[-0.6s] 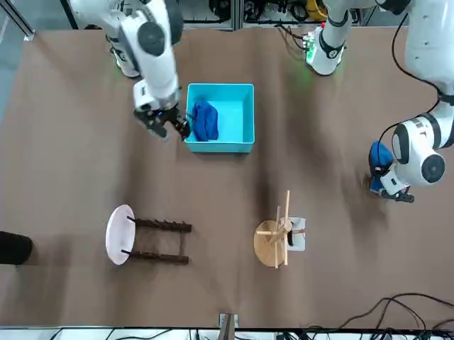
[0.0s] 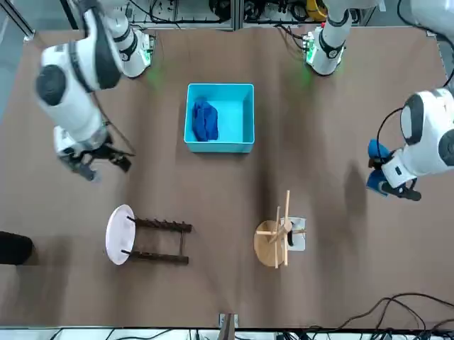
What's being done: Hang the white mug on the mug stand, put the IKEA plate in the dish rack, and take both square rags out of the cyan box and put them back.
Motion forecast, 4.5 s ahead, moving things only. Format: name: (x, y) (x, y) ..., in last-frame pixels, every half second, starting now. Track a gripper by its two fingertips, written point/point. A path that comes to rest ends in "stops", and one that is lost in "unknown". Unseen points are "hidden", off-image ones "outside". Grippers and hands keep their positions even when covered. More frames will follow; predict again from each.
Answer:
blue square rag: (379, 167) (334, 148) (290, 128) (252, 119) (231, 118) stops
right gripper: (377, 174)/(382, 176) (334, 149)/(338, 151) (291, 124)/(295, 125) (251, 116)/(255, 118) (230, 120)/(237, 122) (226, 123)/(248, 131) (253, 127)/(284, 136) (327, 144)/(370, 149) (397, 143)/(448, 143) (410, 139)/(453, 141)

